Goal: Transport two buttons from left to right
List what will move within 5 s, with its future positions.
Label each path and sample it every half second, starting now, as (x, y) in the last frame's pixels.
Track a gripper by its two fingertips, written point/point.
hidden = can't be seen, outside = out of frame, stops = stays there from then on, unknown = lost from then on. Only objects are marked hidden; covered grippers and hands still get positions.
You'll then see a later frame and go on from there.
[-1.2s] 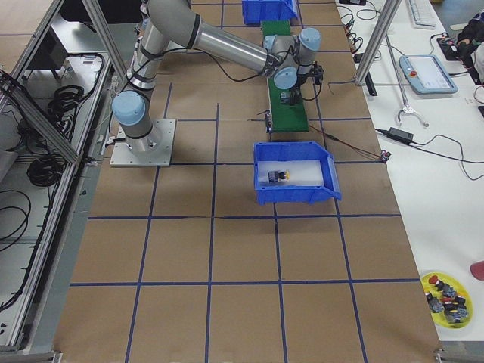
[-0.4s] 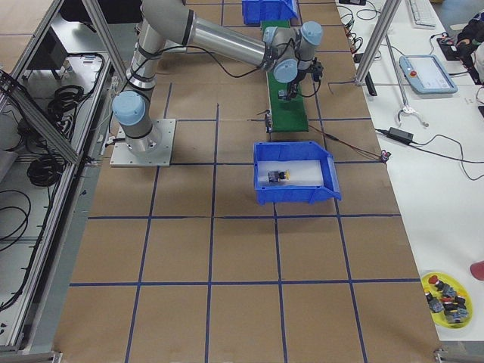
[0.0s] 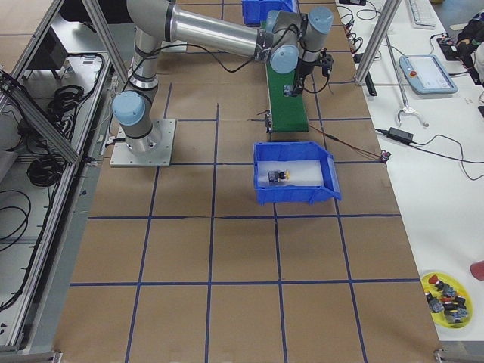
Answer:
red-capped push button: (292, 90) (305, 128) (312, 154) (311, 165) (308, 172) stops
robot's right gripper: (296, 90)/(295, 97) (309, 121)/(310, 130) (315, 150)/(317, 159) (312, 163)/(314, 172) (309, 169)/(310, 178) (309, 165)/(311, 181) (314, 151)/(318, 171) (310, 106)/(315, 126) (286, 53)/(288, 70) (265, 44)/(266, 60) (255, 47)/(256, 62)

